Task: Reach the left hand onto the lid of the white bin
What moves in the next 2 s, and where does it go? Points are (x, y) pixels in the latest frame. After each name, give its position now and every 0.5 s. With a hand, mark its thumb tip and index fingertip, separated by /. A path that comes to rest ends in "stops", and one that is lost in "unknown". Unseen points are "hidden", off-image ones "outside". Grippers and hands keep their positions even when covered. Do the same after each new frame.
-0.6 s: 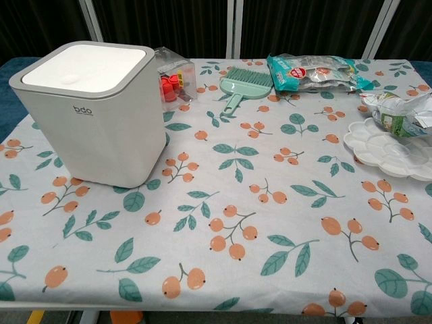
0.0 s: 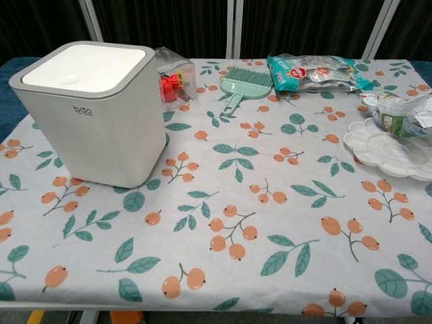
white bin lid: (85, 67) (85, 67) (93, 69) (84, 24) (103, 28)
left black robot hand: outside (0, 111)/(61, 48) (56, 158)/(116, 84) outside outside

